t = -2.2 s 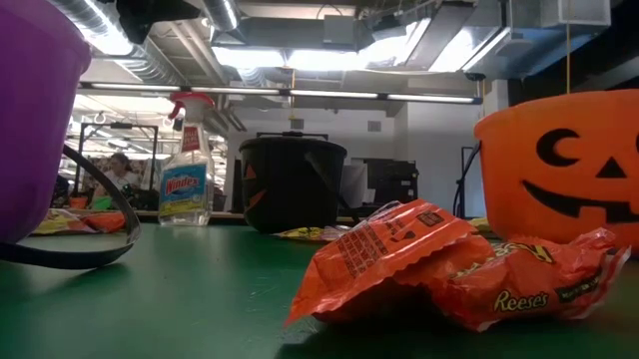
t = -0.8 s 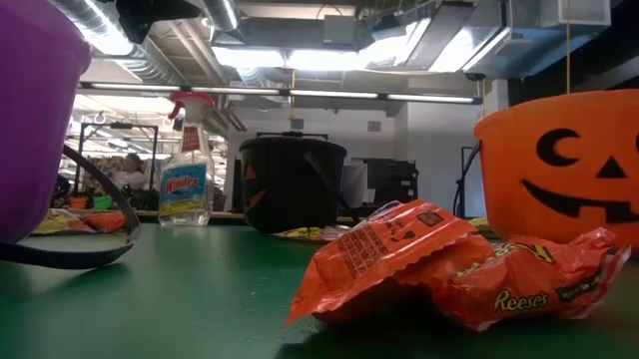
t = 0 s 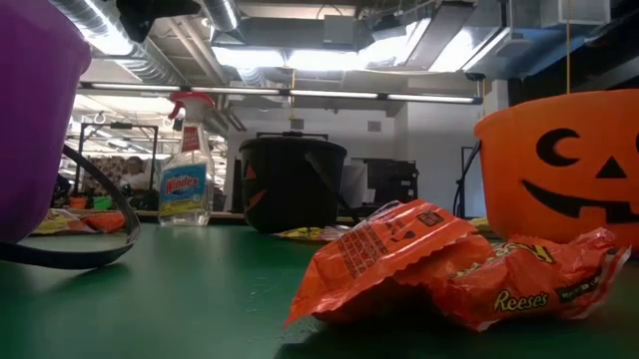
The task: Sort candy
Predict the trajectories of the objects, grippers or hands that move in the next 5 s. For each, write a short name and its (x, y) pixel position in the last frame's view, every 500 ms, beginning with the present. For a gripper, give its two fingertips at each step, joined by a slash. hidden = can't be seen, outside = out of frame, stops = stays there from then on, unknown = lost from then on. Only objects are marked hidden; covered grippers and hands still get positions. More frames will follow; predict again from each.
red candy packet: hidden hidden hidden hidden hidden (473, 4) (369, 25) (315, 38) (329, 91) (310, 107) hidden
robot's left gripper: (198, 5)/outside (198, 5)/outside (199, 2)/outside outside outside outside outside outside outside stops
robot's right gripper: outside outside outside outside outside outside/(463, 0) (343, 27)/(343, 32) (318, 46)/(318, 49) (325, 91)/(326, 93) (308, 109)/(310, 112) (310, 86)/(318, 99)

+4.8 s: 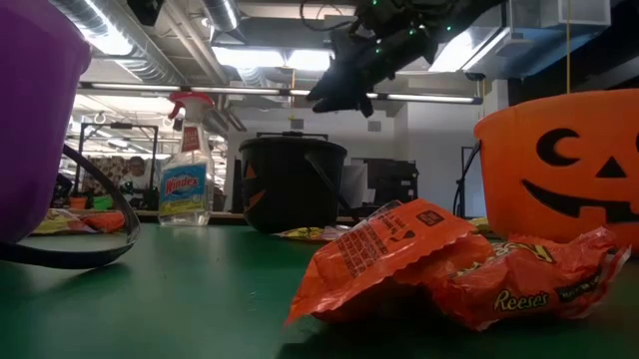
robot's right gripper: (307, 99)/(313, 110) (339, 60)/(343, 75) outside/(412, 10) outside outside outside outside outside outside outside outside

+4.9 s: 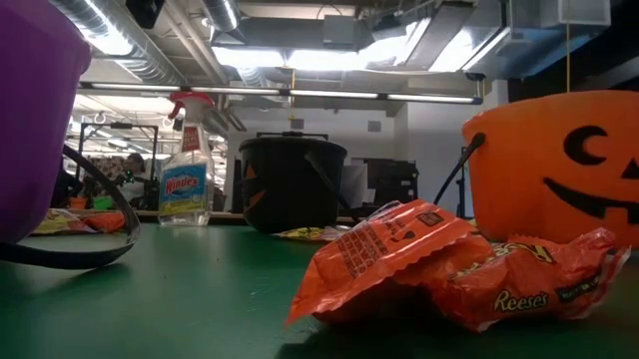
robot's right gripper: outside outside outside outside outside outside outside outside outside outside (361, 45)/(363, 49)

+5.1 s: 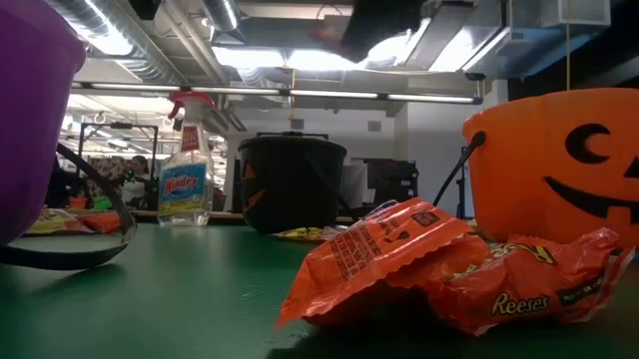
yellow candy packet: (326, 233) (326, 233) (326, 233) (326, 233) (326, 233) (326, 233) (333, 233) (340, 232) (347, 179) (334, 88) hidden
robot's right gripper: (342, 59)/(346, 61) (307, 91)/(310, 94) (301, 90)/(314, 100) (314, 35)/(320, 54) (373, 30)/(373, 50) (358, 170)/(361, 173) (371, 242)/(379, 231) (378, 257)/(384, 249) (382, 230)/(384, 230) (328, 99)/(330, 104) outside

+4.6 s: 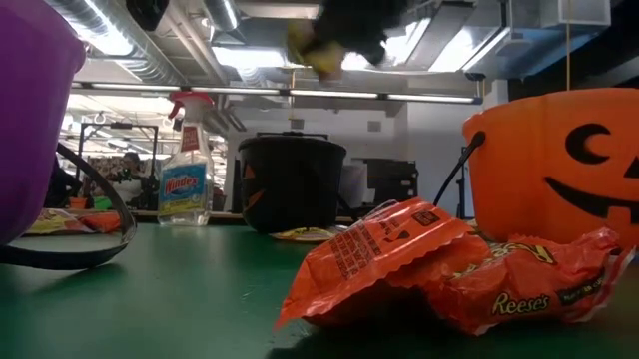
robot's right gripper: (304, 59)/(306, 65) outside outside outside outside outside outside outside outside outside outside

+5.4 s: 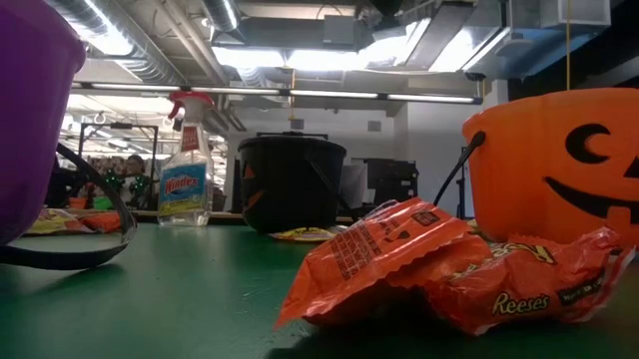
robot's left gripper: outside outside outside outside outside (130, 17)/outside (142, 40)/(130, 18) (155, 76)/(147, 60) (167, 94)/(162, 79) (166, 111)/(163, 98) (156, 119)/(153, 108)

